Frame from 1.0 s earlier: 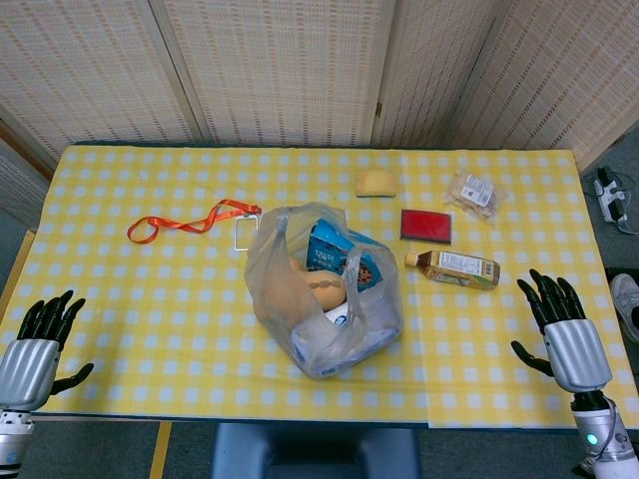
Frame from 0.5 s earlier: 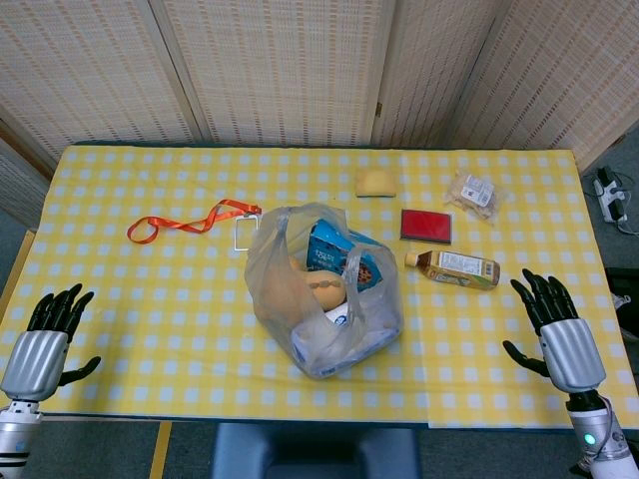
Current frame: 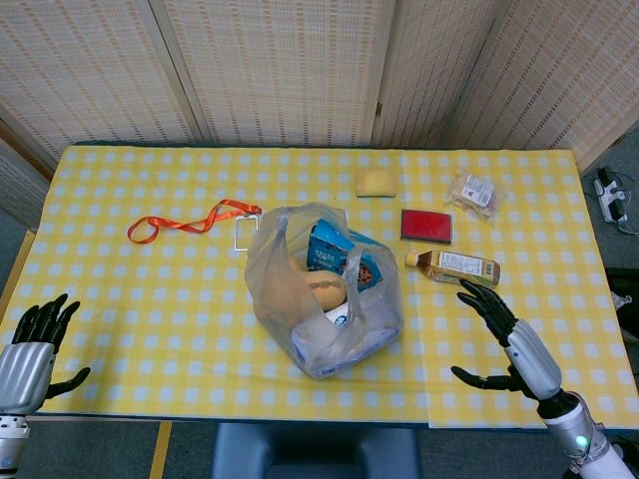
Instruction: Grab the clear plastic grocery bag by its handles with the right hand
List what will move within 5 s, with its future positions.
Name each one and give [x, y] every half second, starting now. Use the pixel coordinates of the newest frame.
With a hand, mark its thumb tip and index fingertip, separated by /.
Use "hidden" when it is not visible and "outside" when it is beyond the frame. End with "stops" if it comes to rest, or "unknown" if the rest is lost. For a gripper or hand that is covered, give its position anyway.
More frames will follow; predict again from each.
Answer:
left robot hand: [89, 369]/[79, 302] [85, 372]/[74, 304] [81, 372]/[70, 304] [78, 372]/[64, 303] [76, 372]/[61, 303] [73, 371]/[56, 302] [68, 371]/[50, 302] [71, 372]/[54, 303] [71, 372]/[54, 303] [68, 373]/[49, 303] [67, 375]/[48, 305]
right robot hand: [452, 368]/[458, 294] [407, 383]/[400, 293] [385, 361]/[366, 278] [363, 346]/[342, 266] [343, 331]/[326, 253] [327, 302]/[313, 235] [313, 302]/[301, 237] [316, 305]/[301, 239] [301, 304]/[288, 239] [274, 312]/[258, 246] [249, 303]/[231, 240]

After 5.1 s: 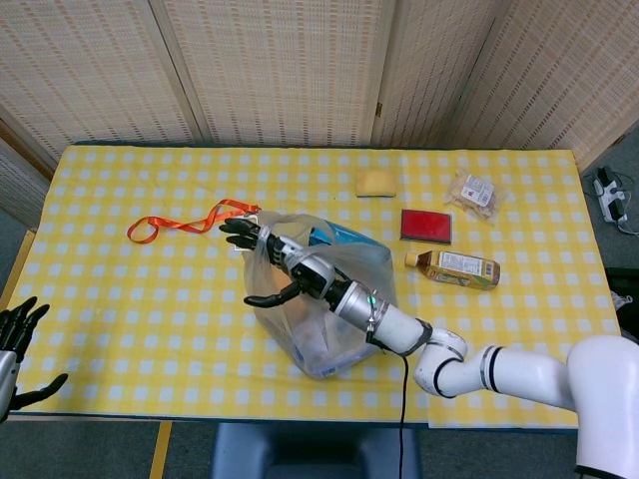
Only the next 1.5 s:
right robot hand: [245, 300]/[227, 238] [239, 271]/[219, 237] [253, 239]/[250, 243] [271, 214]/[277, 234]

